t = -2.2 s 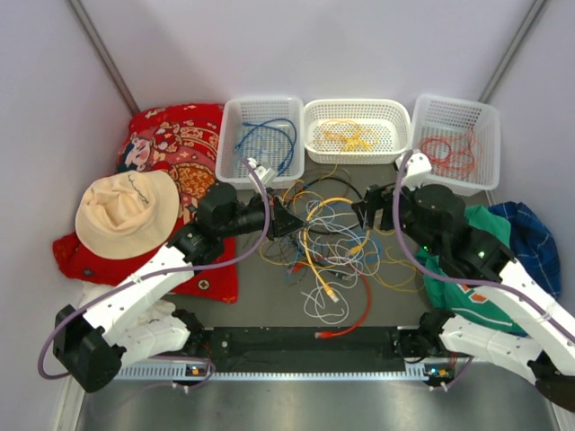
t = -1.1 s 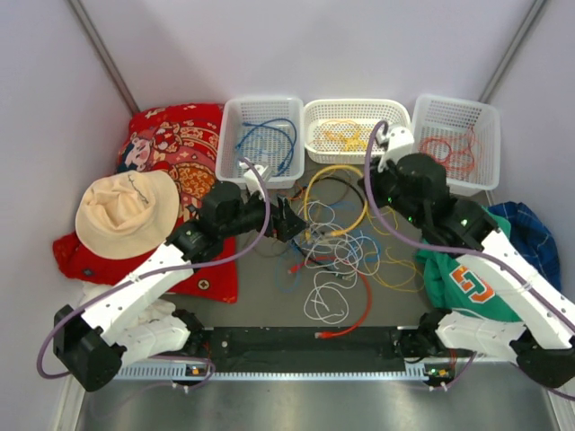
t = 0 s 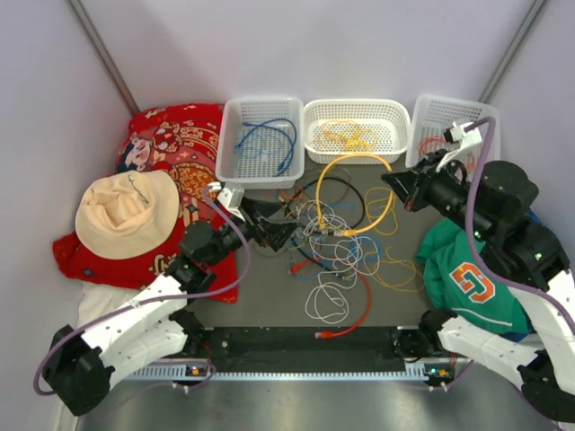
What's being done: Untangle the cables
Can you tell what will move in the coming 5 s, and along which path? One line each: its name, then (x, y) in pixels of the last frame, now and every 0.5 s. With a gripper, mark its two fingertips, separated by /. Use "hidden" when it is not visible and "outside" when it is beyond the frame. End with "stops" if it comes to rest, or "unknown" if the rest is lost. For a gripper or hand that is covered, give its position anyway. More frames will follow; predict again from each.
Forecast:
thick yellow ethernet cable: (354, 198) (355, 201) (361, 203) (381, 199) (397, 179) (414, 170) (423, 169) (417, 174) (406, 178) (400, 176) (392, 156)
thin yellow wire: (314, 235) (310, 265) (310, 269) (314, 263) (323, 245) (337, 223) (343, 221) (339, 233) (336, 236) (334, 237) (330, 239)
thin dark brown wire: (275, 242) (292, 244) (310, 245) (314, 244) (310, 242) (306, 242) (301, 242) stops
robot's left gripper: (282, 204)/(300, 220) (319, 214)/(326, 237) (340, 250)/(340, 250) (324, 237)/(324, 237) (308, 246)/(313, 250) (300, 241)/(300, 241) (287, 253)/(287, 253) (263, 221)/(290, 231) (298, 214)/(315, 244) (325, 228)/(334, 263) (345, 242)/(345, 242)
robot's right gripper: (382, 173)/(382, 173) (383, 175)/(383, 175) (383, 175)/(383, 175) (408, 168)/(408, 168) (435, 146)/(435, 146) (450, 138)/(450, 138) (473, 135)/(473, 135) (457, 141)/(457, 141) (441, 146)/(441, 146) (436, 144)/(436, 144) (432, 143)/(432, 143)

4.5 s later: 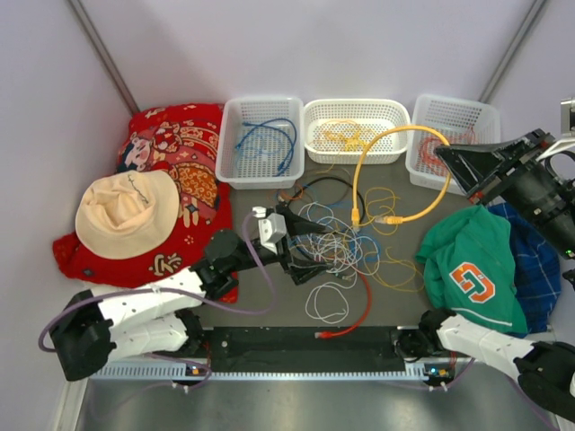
thick yellow ethernet cable: (401, 177) (392, 157) (384, 138) (371, 129) (368, 133) (364, 138) stops
thin yellow wire: (334, 237) (331, 238) (327, 240) (323, 241) (321, 241) (319, 241) (318, 201) (317, 127) (328, 110) (329, 110) (345, 127)
thin dark brown wire: (296, 242) (296, 242) (296, 242) (296, 242) (296, 242) (296, 242) (289, 242) (275, 240) stops
robot's left gripper: (325, 228)/(334, 263) (345, 242)/(345, 242) (304, 245)/(304, 245) (288, 252)/(288, 252) (286, 258)/(286, 258) (287, 258)/(287, 258) (303, 210)/(303, 210) (336, 116)/(336, 116) (357, 106)/(357, 106) (359, 113)/(359, 113) (318, 128)/(321, 129)
robot's right gripper: (436, 144)/(436, 144) (432, 143)/(432, 143) (454, 113)/(454, 113) (390, 95)/(390, 95) (378, 89)/(378, 89) (363, 93)/(386, 108) (370, 111)/(397, 122) (372, 182)/(396, 182) (333, 212)/(353, 198) (307, 201)/(327, 190) (337, 169)/(337, 169)

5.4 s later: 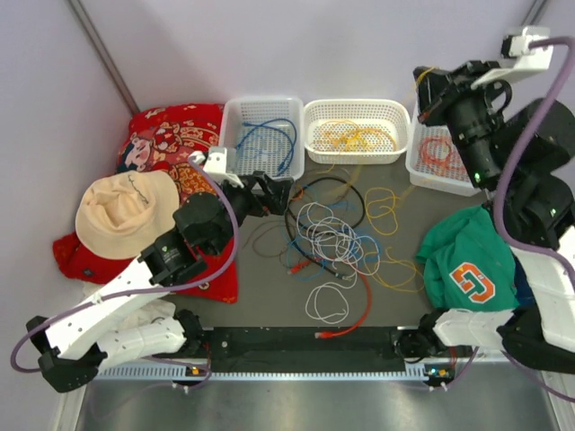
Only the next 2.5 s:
thin yellow wire: (388, 157) (355, 150) (348, 128) (347, 136) stops
robot's left gripper: (258, 175)/(291, 179) (243, 221)/(272, 216) (240, 248)/(268, 242) (243, 257)/(271, 252) (248, 260)/(276, 257) (245, 247)/(275, 244)
robot's right gripper: (414, 68)/(414, 68) (386, 71)/(386, 71) (379, 59)/(379, 59) (369, 75)/(388, 86) (359, 90)/(385, 103) (341, 170)/(371, 174)

